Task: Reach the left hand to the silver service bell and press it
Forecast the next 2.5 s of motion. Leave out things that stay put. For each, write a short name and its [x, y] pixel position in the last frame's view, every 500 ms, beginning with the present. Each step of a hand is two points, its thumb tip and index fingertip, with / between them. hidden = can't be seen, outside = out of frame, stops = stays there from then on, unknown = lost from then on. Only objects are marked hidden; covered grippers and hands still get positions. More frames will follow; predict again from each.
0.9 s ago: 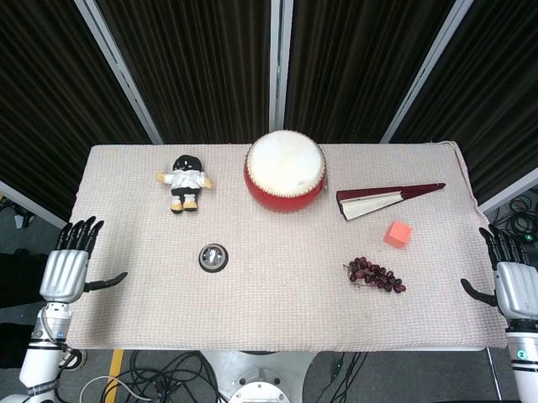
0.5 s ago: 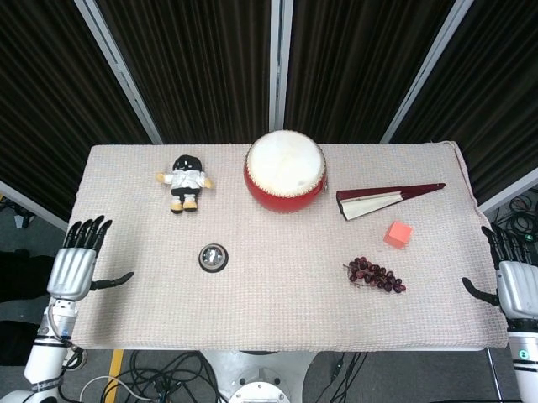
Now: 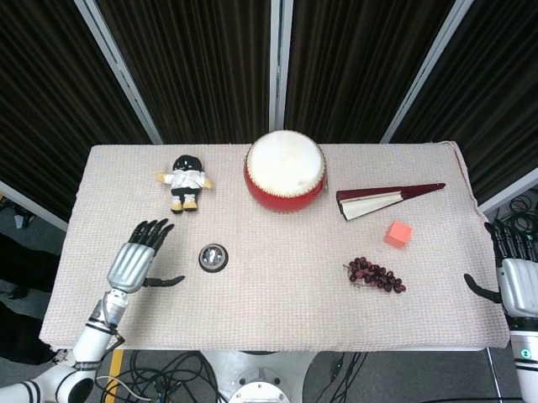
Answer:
left robot hand: [184, 277]/[173, 225] [214, 283]/[208, 234] [232, 288]/[228, 240] [232, 292]/[228, 245] stops

